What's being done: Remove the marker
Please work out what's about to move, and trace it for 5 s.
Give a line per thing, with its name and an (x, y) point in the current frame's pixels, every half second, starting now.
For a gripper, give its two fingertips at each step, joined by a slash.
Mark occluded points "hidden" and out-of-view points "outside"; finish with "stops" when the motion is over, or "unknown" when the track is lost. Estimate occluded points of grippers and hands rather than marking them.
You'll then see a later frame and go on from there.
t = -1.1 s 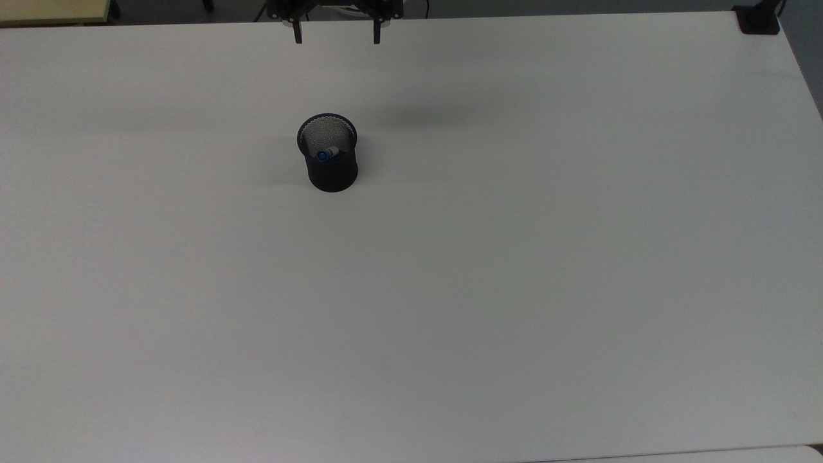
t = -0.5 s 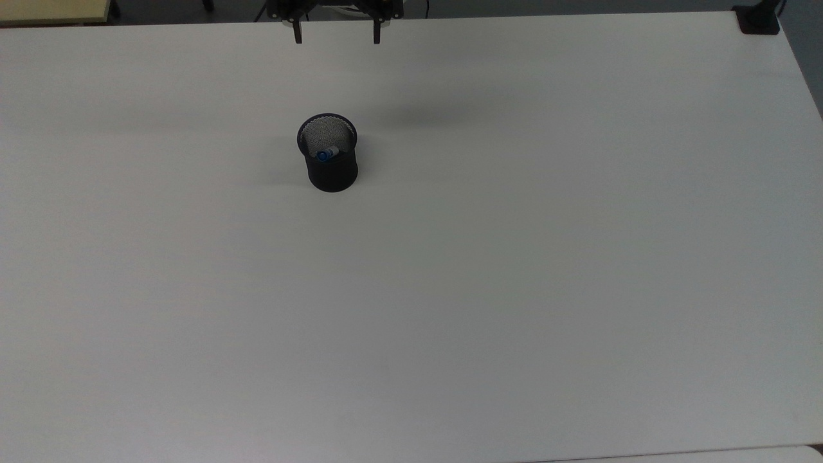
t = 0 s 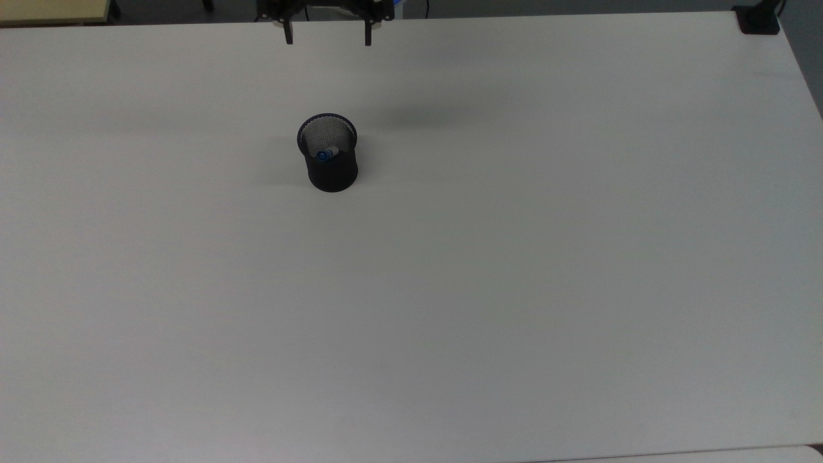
blue and white marker: (331, 154) (331, 154) (331, 154) (331, 154) (331, 154) (329, 154) (325, 146) (332, 117) (361, 91) (415, 100) hidden
gripper: (294, 39)/(365, 40) (261, 60)/(329, 64) (256, 118)/(320, 121) (284, 140)/(339, 140) (311, 163)/(344, 163) (321, 164)/(334, 164) (316, 161)/(328, 161) (304, 124)/(318, 125) (360, 101)/(374, 100) (415, 117)/(427, 116) (433, 155)/(445, 154)

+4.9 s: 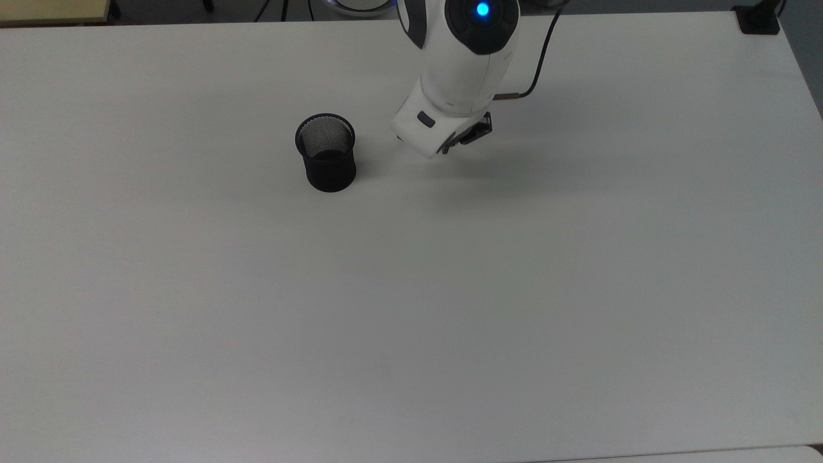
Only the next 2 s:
gripper: (433, 149)/(444, 149) (420, 162)/(460, 160) (395, 152)/(455, 152) (296, 63)/(367, 70) (296, 32)/(366, 38)

